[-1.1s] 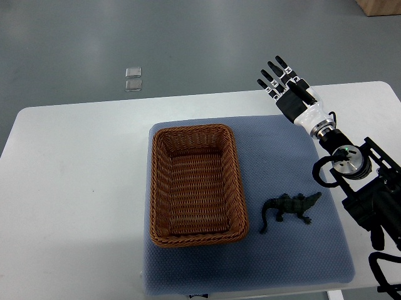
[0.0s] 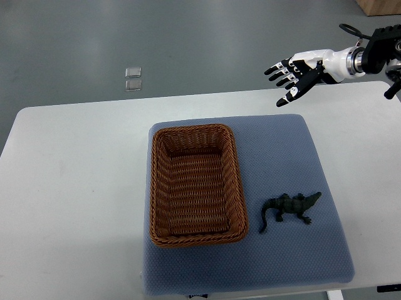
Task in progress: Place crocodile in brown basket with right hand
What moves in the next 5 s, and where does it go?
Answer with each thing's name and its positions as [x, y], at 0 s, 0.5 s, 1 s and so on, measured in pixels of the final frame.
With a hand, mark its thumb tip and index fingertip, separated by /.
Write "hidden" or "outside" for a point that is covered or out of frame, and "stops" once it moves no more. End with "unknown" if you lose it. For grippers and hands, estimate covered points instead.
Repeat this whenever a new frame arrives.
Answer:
dark green toy crocodile: [291, 208] [291, 208] [291, 208] [291, 208] [291, 208] [291, 208] [291, 207] [292, 207] [293, 207] [296, 199] [301, 184]
five-fingered robot hand: [279, 104]/[266, 73] [310, 100]/[282, 70] [301, 133]/[273, 102] [292, 166]/[264, 134] [292, 188]/[264, 155] [298, 201]/[270, 168] [302, 209]/[274, 178] [304, 212]/[278, 184] [306, 216]/[282, 191] [307, 207]/[287, 188] [315, 193]/[294, 176]

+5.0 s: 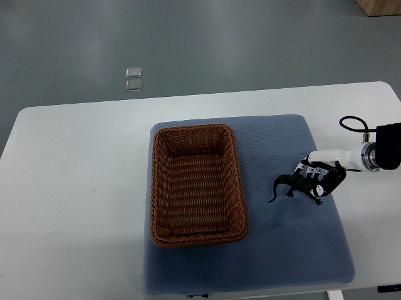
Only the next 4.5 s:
dark green toy crocodile: [301, 184] [298, 147] [272, 120] [225, 124] [192, 151] [197, 164] [194, 171] [195, 174] [195, 178] [196, 181]
five-fingered robot hand: [315, 193]/[294, 176] [316, 153]/[291, 136] [290, 124]/[265, 108] [238, 127]/[216, 113] [203, 154]/[185, 140] [206, 167]/[189, 154] [203, 174]/[186, 160] [225, 132]/[211, 114] [247, 90]/[236, 69] [279, 54]/[270, 33]

